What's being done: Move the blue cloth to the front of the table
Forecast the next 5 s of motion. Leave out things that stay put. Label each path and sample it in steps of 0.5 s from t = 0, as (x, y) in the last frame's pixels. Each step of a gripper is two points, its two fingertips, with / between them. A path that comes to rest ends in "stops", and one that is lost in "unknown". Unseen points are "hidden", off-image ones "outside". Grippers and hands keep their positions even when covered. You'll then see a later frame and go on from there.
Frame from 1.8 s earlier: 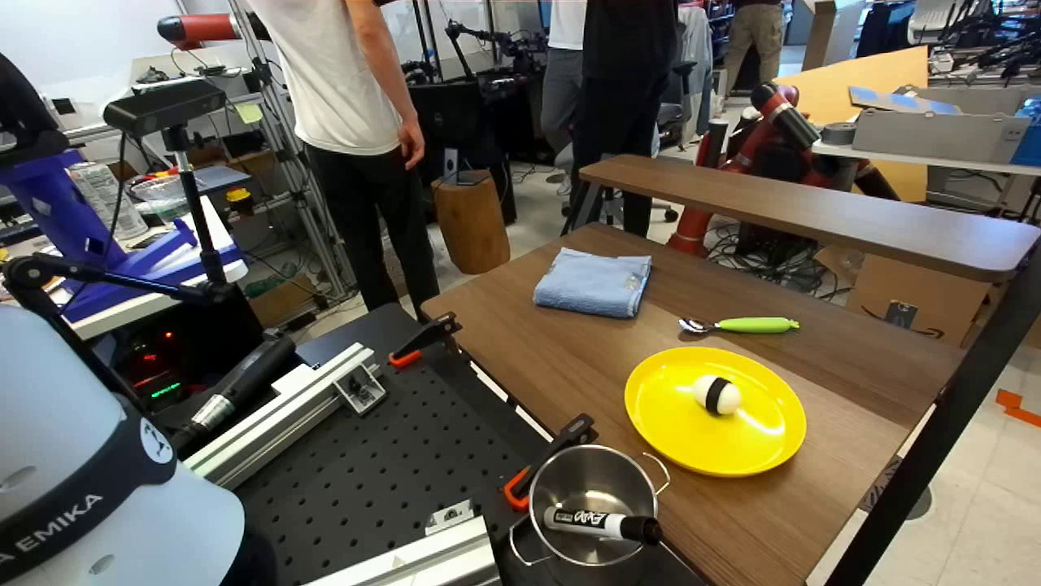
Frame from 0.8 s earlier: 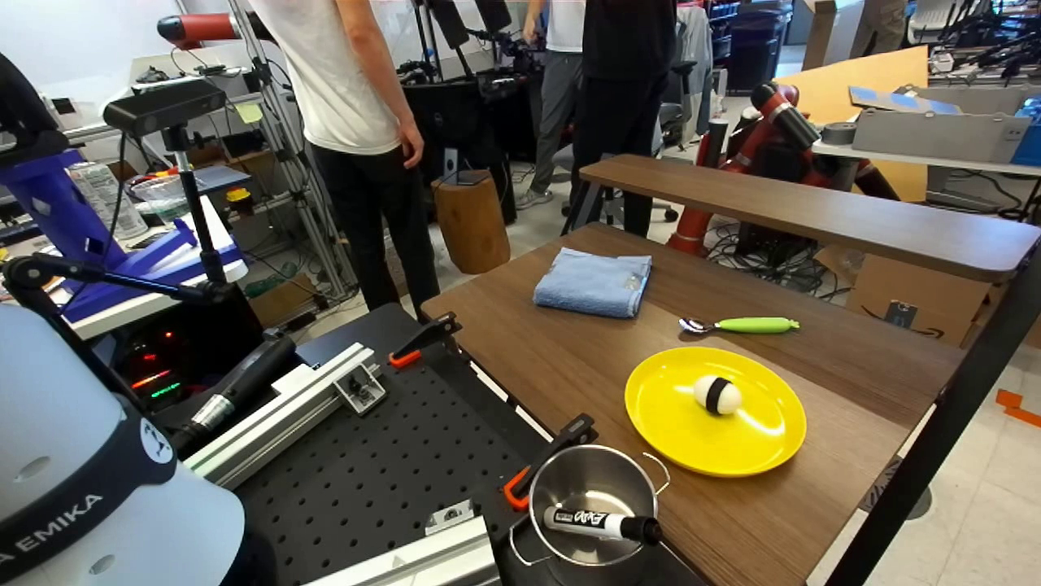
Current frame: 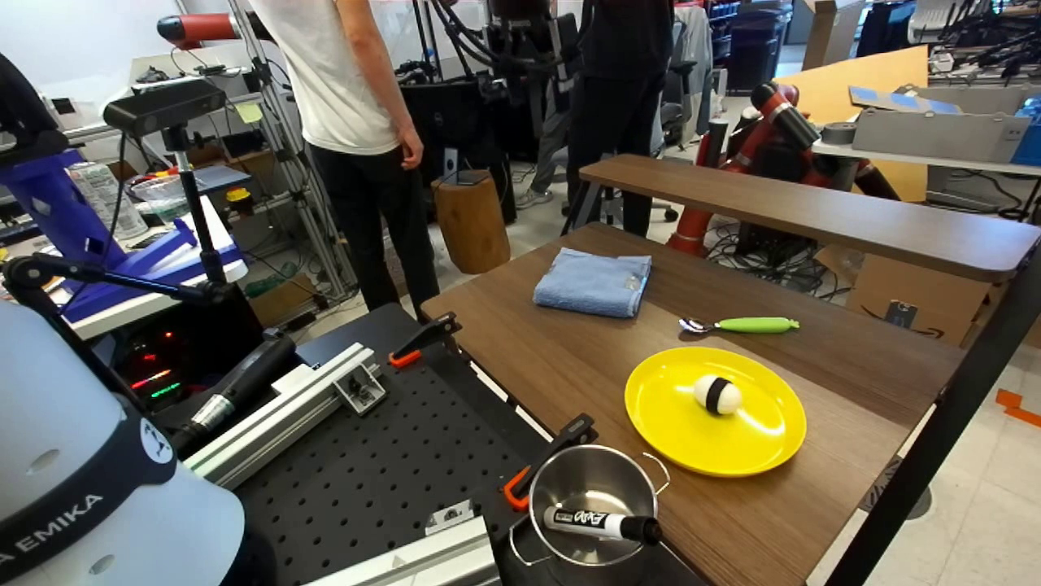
gripper: (564, 110)/(522, 106) (576, 162)/(537, 152) (577, 158)/(537, 148) (580, 162)/(540, 153) (593, 198)/(553, 190) (607, 238)/(567, 227) (618, 243)/(576, 233) (616, 265)/(575, 253) (618, 281)/(577, 269) (613, 291)/(573, 279) (612, 295)/(571, 283)

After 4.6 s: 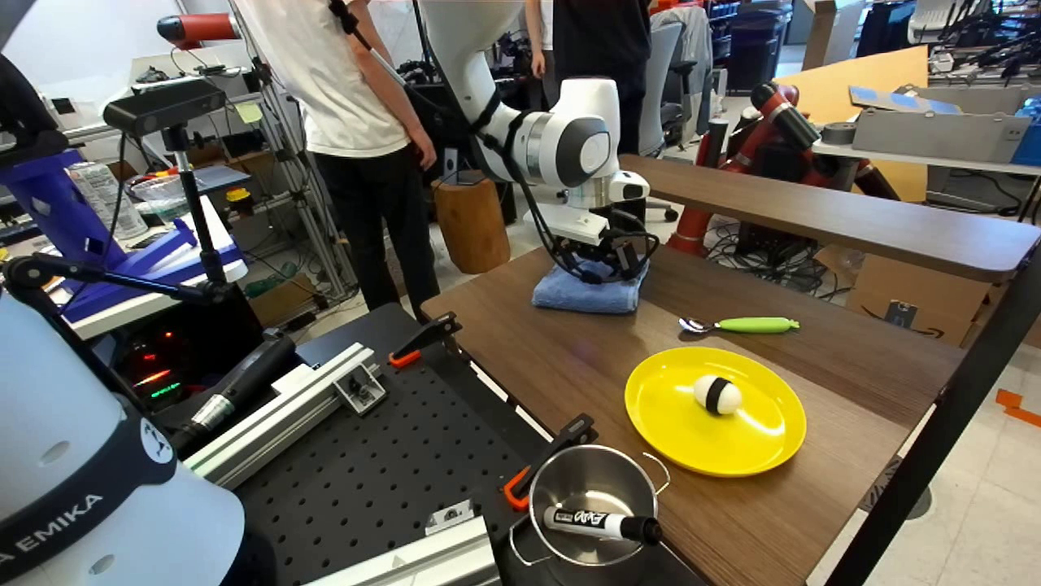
blue folded cloth: (590, 283) (590, 283) (582, 288) (573, 292) (555, 304) (538, 315) (525, 323) (521, 324) stops
gripper: (612, 293)/(572, 281) (611, 296)/(571, 283) (607, 299)/(567, 287) (595, 304)/(554, 293) (580, 312)/(538, 303) (562, 323)/(518, 314) (550, 331)/(505, 324) (547, 332)/(503, 325) (539, 333)/(494, 326) (530, 311)/(484, 304) (518, 268)/(474, 260)

